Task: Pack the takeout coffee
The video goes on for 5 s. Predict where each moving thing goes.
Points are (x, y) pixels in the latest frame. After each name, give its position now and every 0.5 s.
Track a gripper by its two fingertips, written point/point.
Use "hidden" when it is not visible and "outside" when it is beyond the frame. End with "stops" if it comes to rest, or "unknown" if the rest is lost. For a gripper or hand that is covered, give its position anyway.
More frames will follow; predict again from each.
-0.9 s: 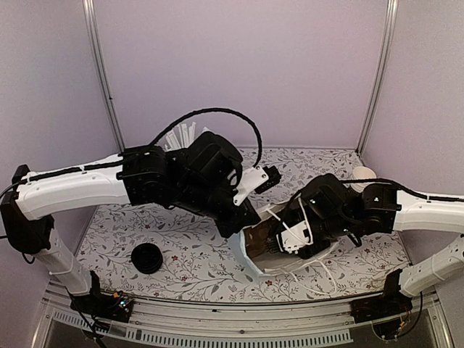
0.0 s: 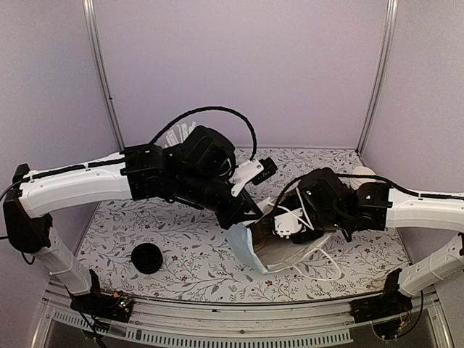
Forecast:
light blue paper bag: (278, 236) (276, 232) (271, 222) (271, 225) (269, 228) (267, 232) (263, 229) (260, 226) (261, 225) (264, 226) (266, 227)
robot's left gripper: (260, 215)/(260, 215) (258, 212)/(258, 212) (249, 208)/(249, 208) (249, 209)/(249, 209) (242, 213)/(242, 213) (237, 204)/(237, 204) (234, 192)/(239, 194) (230, 184)/(239, 188) (228, 182)/(238, 186) (233, 178)/(243, 183) (242, 185)/(251, 189)
robot's right gripper: (287, 230)/(284, 205) (283, 230)/(280, 206) (278, 228)/(275, 205) (278, 230)/(273, 206) (280, 245)/(272, 222) (279, 246)/(272, 225) (277, 245)/(269, 224) (268, 246)/(261, 225) (266, 244)/(260, 223) (268, 250)/(261, 219) (260, 237)/(252, 202)

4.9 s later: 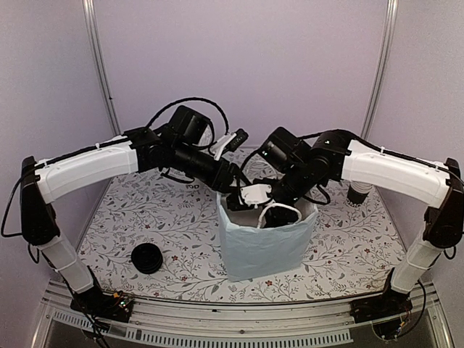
white wrapped straw: hidden hidden (186, 154) (186, 154) (186, 154) (186, 154) (186, 154) (180, 136) (150, 86) (201, 132) (226, 195)
robot's left gripper: (242, 184)/(251, 188) (236, 165)/(248, 171) (181, 128)/(194, 129) (156, 124)/(166, 122) (173, 114)/(179, 112) (175, 123)/(181, 121) (178, 124)/(179, 124) (172, 102)/(172, 102) (140, 47)/(140, 47) (178, 79)/(178, 79) (212, 120)/(212, 120)
robot's right gripper: (261, 239)/(253, 205) (258, 225)/(250, 189) (257, 181)/(249, 138) (289, 114)/(295, 83) (316, 122)/(327, 99) (317, 120)/(329, 97) (316, 120)/(328, 97) (316, 120)/(327, 97) (313, 122)/(325, 101) (309, 136)/(321, 116) (309, 139)/(321, 119)

